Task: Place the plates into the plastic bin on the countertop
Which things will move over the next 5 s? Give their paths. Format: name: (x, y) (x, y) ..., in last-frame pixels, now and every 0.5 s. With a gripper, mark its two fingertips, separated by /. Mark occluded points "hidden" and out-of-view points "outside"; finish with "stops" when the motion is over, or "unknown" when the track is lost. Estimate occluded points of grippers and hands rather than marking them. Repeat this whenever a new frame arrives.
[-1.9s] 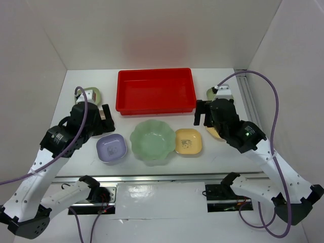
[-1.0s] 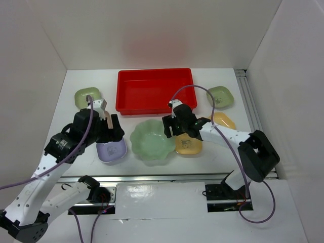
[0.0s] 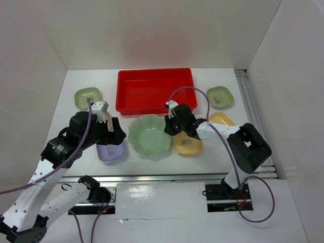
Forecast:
large green scalloped plate: (150, 135) (149, 143) (153, 105) (155, 83) (155, 84) stops
yellow square plate: (188, 141) (188, 141) (188, 141) (188, 141) (188, 141) (188, 141) (188, 141) (188, 141) (185, 145) (171, 112) (161, 82)
robot's left gripper: (108, 132)/(125, 134) (109, 132)/(126, 134) (111, 133)/(127, 135) (111, 135)/(127, 138) (114, 135)/(130, 138) (125, 135)/(139, 136) (152, 141)/(165, 143) (166, 140)/(180, 142) (176, 140)/(176, 140) (163, 118)/(163, 118) (145, 75)/(145, 75)
robot's right gripper: (166, 131)/(167, 130) (164, 135)/(164, 134) (166, 112)/(167, 111) (172, 81)/(172, 81) (163, 83)/(174, 85) (172, 58)/(187, 61) (190, 71)/(208, 73) (202, 79)/(222, 82) (203, 80)/(223, 82) (204, 80)/(225, 83) (203, 83)/(223, 85)

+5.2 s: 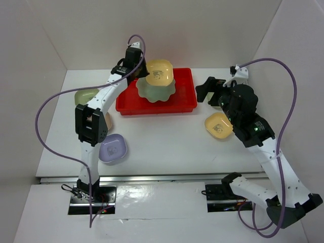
yellow square plate: (159, 73) (155, 83) (157, 89) stops
yellow square plate: (220, 126) (220, 126) (220, 126) (220, 126) (220, 125) (218, 123) (219, 114) (187, 88) (162, 83) (157, 89) (157, 89)
robot's left gripper: (146, 72)/(146, 72) (143, 81)/(145, 81) (140, 77)/(154, 75) (120, 77)/(137, 72) (118, 103)/(135, 99) (114, 103)/(131, 99) (114, 103)/(131, 99) (116, 108)/(133, 104) (112, 113)/(130, 110) (111, 120)/(128, 117) (120, 144)/(136, 140)
robot's right gripper: (197, 87)/(216, 88) (191, 90)/(210, 91) (194, 92)/(212, 94) (220, 111)/(234, 121) (222, 130)/(232, 139) (226, 133)/(226, 133) (232, 125)/(232, 125) (197, 95)/(197, 95) (172, 81)/(172, 81) (159, 77)/(174, 77) (201, 78)/(217, 81)

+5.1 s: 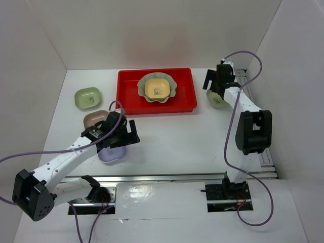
green square plate: (220, 97) (220, 97) (221, 98) (205, 82) (179, 77) (164, 84) (159, 88) (157, 90) stops
purple square plate: (111, 148) (111, 148) (111, 148) (111, 148) (111, 148) (111, 148) (111, 148) (111, 148) (111, 149) (112, 149) (129, 133)
robot's left gripper: (123, 144)/(139, 140) (125, 143)/(141, 140) (123, 143)/(139, 140) (117, 146)/(134, 142) (113, 148)/(130, 143) (111, 148)/(127, 142) (112, 147)/(128, 141) (107, 150)/(123, 142) (115, 149)/(126, 145) (125, 148)/(125, 148) (140, 126)/(140, 126)
robot's right gripper: (206, 86)/(222, 89) (206, 95)/(218, 96) (211, 97)/(211, 97) (202, 82)/(202, 82) (159, 61)/(159, 61) (153, 81)/(153, 81) (141, 77)/(155, 77) (133, 83)/(149, 79) (142, 90)/(159, 85) (147, 88)/(165, 84) (177, 73)/(198, 73)

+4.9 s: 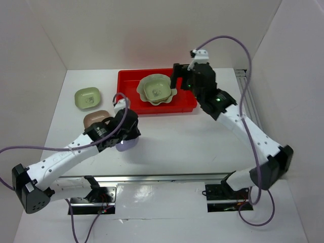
purple square plate: (126, 139) (148, 92) (153, 90) (157, 89) (157, 89) (157, 89) (157, 89) (157, 89) (157, 89) (157, 89) hidden
brown square plate: (98, 123) (98, 123) (98, 123) (98, 123) (98, 123) (98, 123) (98, 123) (96, 119) (105, 98) (138, 80) (157, 77)
robot's left gripper: (138, 131)/(138, 131) (159, 84)/(159, 84) (161, 80)/(161, 80) (159, 81)/(169, 77) (117, 79)/(132, 71) (80, 123)/(93, 112) (81, 132)/(91, 124) (86, 128)/(87, 128) (89, 117)/(89, 116) (132, 78)/(132, 78) (146, 82)/(147, 81)
robot's right gripper: (171, 76)/(191, 75) (212, 66)/(234, 71) (200, 78)/(222, 80) (197, 81)/(218, 83) (185, 91)/(205, 89) (171, 103)/(188, 98) (171, 102)/(187, 97) (170, 102)/(187, 96) (173, 97)/(191, 93) (195, 86)/(214, 88) (199, 85)/(219, 88)

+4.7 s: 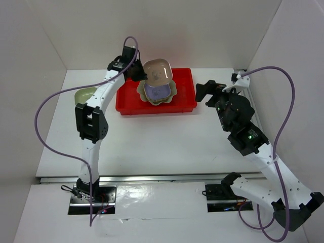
brown square plate: (157, 73) (157, 80) (157, 86) (157, 89) (157, 89) (157, 89) (157, 89) (157, 89) (157, 89) hidden hidden
green square plate: (88, 98) (88, 98) (88, 98) (88, 98) (89, 99) (87, 96) (101, 80) (131, 76) (154, 80) (155, 83) (157, 86)
robot's left gripper: (145, 78)/(146, 78) (140, 84)/(152, 79) (81, 75)/(94, 65) (86, 93)/(97, 85) (96, 101)/(104, 96) (95, 93)/(95, 93) (104, 76)/(104, 76) (151, 65)/(151, 65) (162, 75)/(162, 75) (157, 75)/(166, 69) (139, 70)/(153, 64)
robot's right gripper: (198, 84)/(218, 87) (200, 85)/(219, 88) (194, 88)/(214, 89) (185, 93)/(204, 91) (183, 93)/(202, 92) (183, 93)/(202, 92) (187, 92)/(206, 91) (194, 90)/(213, 90) (197, 89)/(217, 90) (197, 89)/(217, 89) (194, 89)/(214, 90)

